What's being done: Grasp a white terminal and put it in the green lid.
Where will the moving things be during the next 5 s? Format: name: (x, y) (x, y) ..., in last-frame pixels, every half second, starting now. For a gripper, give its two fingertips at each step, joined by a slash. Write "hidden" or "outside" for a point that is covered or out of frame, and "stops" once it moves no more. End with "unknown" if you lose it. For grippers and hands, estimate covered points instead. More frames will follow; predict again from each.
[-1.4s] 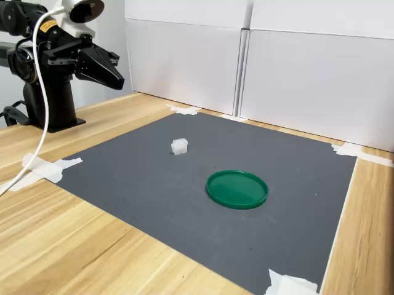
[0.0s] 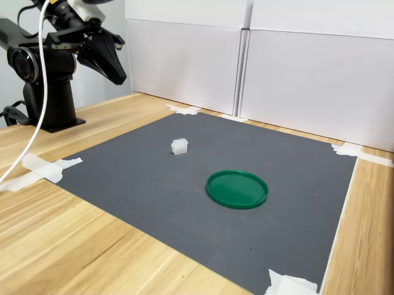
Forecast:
white terminal connector: (179, 146) (179, 146) (179, 146) (179, 146) (179, 146) (179, 146) hidden (180, 147) (185, 131) hidden hidden
gripper: (121, 82)/(121, 82) (139, 87)/(139, 87) (159, 105)/(159, 105) (165, 98)/(167, 99) (162, 103)/(175, 111) (160, 115)/(176, 130) (164, 137)/(180, 154) (170, 148)/(176, 155) (176, 137)/(179, 139) (220, 94)/(223, 95) (214, 148)/(215, 152)

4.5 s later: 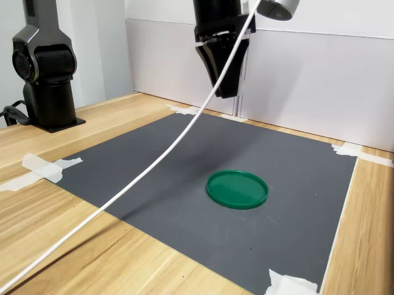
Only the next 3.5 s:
gripper: (220, 94)/(223, 95) (214, 148)/(215, 152) (220, 164)/(223, 168) (217, 157)/(230, 176) (251, 116)/(258, 119) (237, 58)/(237, 58) (160, 21)/(159, 21) (125, 74)/(125, 74)

